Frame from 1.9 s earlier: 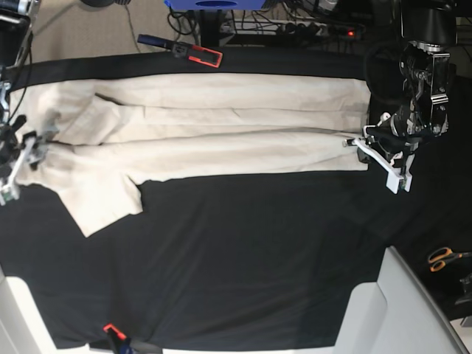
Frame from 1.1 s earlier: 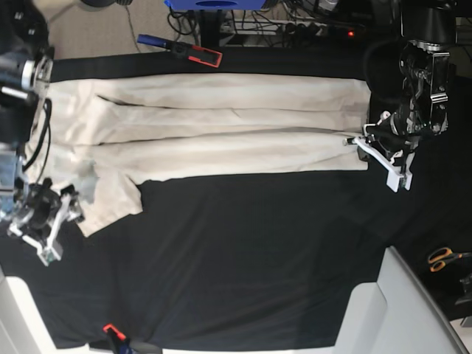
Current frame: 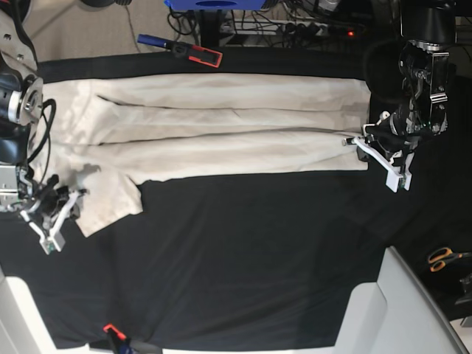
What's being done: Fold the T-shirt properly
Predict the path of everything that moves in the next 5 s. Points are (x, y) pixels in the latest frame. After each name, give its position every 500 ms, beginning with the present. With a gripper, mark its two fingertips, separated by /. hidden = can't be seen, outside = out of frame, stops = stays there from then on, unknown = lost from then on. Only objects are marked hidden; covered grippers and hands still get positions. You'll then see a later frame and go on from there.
robot's left gripper: (362, 158)/(361, 158) (362, 160)/(361, 160) (362, 159)/(362, 159) (362, 159)/(361, 159) (361, 155)/(360, 155) (361, 154)/(360, 154) (344, 156)/(343, 156) (345, 139)/(344, 139) (347, 135)/(346, 135) (349, 133)/(348, 133) (363, 145)/(343, 138)
robot's right gripper: (78, 219)/(77, 219) (74, 223)/(50, 228) (83, 212)/(63, 215) (67, 229)/(66, 229) (67, 209)/(66, 209) (45, 176)/(44, 177) (50, 142)/(49, 142) (47, 128)/(46, 129) (57, 118)/(55, 119) (56, 119)/(54, 120) (58, 126)/(35, 135)

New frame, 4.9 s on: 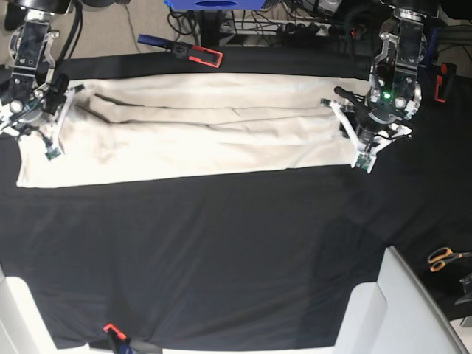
robot's left gripper: (355, 139)/(346, 136) (364, 166)/(341, 157) (330, 157)/(330, 157) (358, 159)/(357, 159) (358, 156)/(358, 156) (358, 145)/(357, 145) (358, 145)/(357, 145) (371, 146)/(371, 146) (403, 144)/(367, 137) (383, 129)/(359, 129) (385, 127)/(361, 127)
robot's right gripper: (64, 118)/(42, 128) (44, 154)/(20, 163) (60, 133)/(59, 134) (25, 125)/(24, 125) (33, 179)/(32, 179) (36, 177)/(35, 177) (27, 185)/(27, 185) outside (19, 177)/(18, 177) (24, 156)/(23, 157) (26, 148)/(25, 148)

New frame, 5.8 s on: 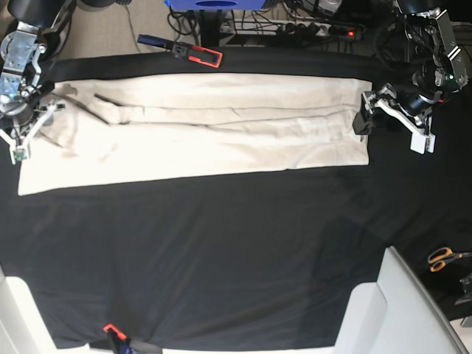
cream T-shirt: (188, 127) (188, 127) (188, 127) (188, 127) (186, 126) (176, 127) (162, 128) (147, 128) (142, 128) stops
robot's left gripper: (387, 132)/(358, 133) (374, 127)/(346, 130) (370, 133)/(340, 135) (359, 138)/(331, 138) (344, 130)/(341, 130) (324, 149)/(321, 149) (270, 153)/(266, 152) (215, 153)/(211, 152) (188, 157)/(185, 156) (176, 152)/(173, 151) (170, 157)/(166, 157)
robot's right gripper: (31, 139)/(30, 139) (46, 144)/(45, 144) (34, 145)/(34, 145) (18, 160)/(18, 160) stops

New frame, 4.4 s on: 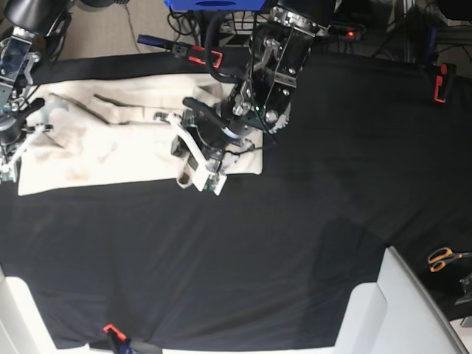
robot's left gripper: (177, 152)/(174, 151) (170, 159)/(166, 158) (160, 151)/(157, 150) (162, 147)/(158, 146) (163, 152)/(159, 150) (173, 167)/(145, 158) (135, 194)/(129, 193) (190, 139)/(190, 139) (187, 117)/(186, 117) (179, 133)/(179, 133) (191, 118)/(191, 118)

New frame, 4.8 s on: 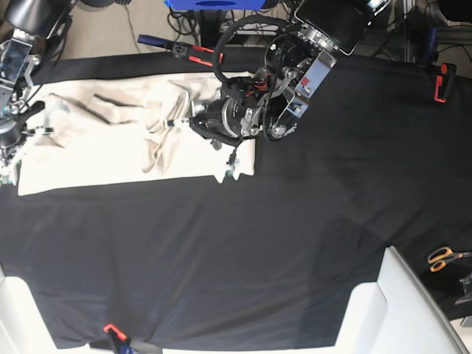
robot's left gripper: (189, 122)/(189, 122) (195, 117)/(195, 117) (177, 110)/(177, 110) (148, 131)/(148, 131) (181, 157)/(181, 156) (207, 129)/(206, 129) (215, 152)/(214, 152) (235, 164)/(235, 164) (318, 168)/(318, 168) (377, 126)/(377, 126) (378, 131)/(378, 131)
robot's right gripper: (17, 165)/(16, 165) (17, 164)/(16, 165) (17, 164)/(17, 164) (17, 164)/(16, 164) (16, 165)/(15, 165) (16, 165)/(15, 165) (16, 165)/(15, 165) (17, 165)/(16, 165) (29, 169)/(28, 169) (15, 173)/outside (11, 159)/(1, 140)

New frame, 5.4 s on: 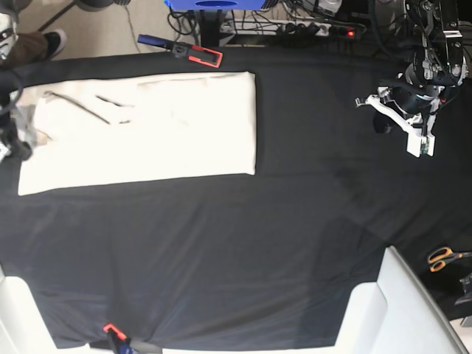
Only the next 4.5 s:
cream T-shirt: (137, 128) (137, 128) (136, 128) (139, 128) (150, 128) (162, 127) (172, 127) (183, 127) (187, 126) (190, 126)
robot's left gripper: (378, 130)/(378, 130) (378, 131)/(378, 131) (378, 130)/(378, 130) (381, 129)/(380, 129) (389, 123)/(389, 123) (449, 103)/(449, 103) (448, 99)/(448, 99) (447, 99)/(447, 99) (436, 98)/(436, 98) (436, 98)/(436, 98)
robot's right gripper: (29, 159)/(18, 142) (43, 155)/(34, 144) (44, 147)/(43, 146) (32, 165)/(30, 164) (82, 161)/(79, 161) (145, 150)/(142, 150) (195, 156)/(192, 157) (205, 144)/(202, 145) (220, 137)/(217, 138) (228, 144)/(225, 145)

